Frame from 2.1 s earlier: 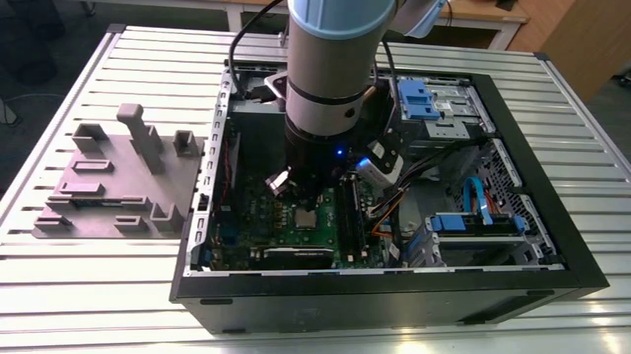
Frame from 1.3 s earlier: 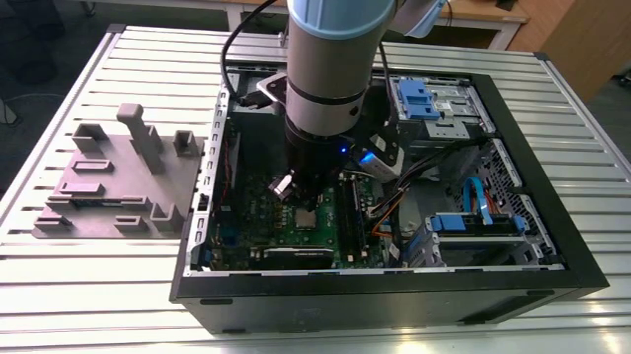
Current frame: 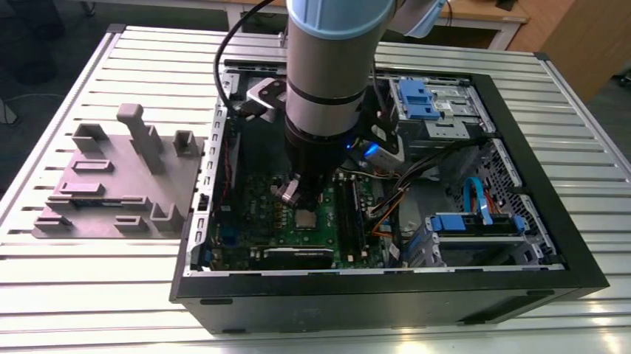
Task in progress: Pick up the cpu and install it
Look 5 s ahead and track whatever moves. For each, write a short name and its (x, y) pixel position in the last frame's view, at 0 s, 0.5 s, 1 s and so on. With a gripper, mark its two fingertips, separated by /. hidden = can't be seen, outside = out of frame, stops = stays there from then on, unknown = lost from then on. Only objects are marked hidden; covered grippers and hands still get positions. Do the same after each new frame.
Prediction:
gripper: (311, 209)/(311, 209) (312, 209)/(311, 209) (312, 209)/(312, 209) (312, 205)/(312, 205) (314, 196)/(314, 196) (319, 192)/(319, 192) (327, 192)/(327, 192) (328, 191)/(328, 191) (331, 191)/(331, 192) (334, 187)/(334, 187) (336, 183)/(336, 183)

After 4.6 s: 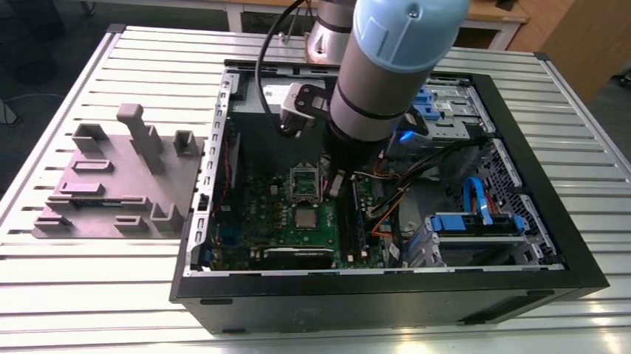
gripper: (335, 186)/(335, 187) (336, 182)/(335, 182) (335, 176)/(335, 176) (335, 174)/(335, 174) (335, 172)/(335, 172) stops

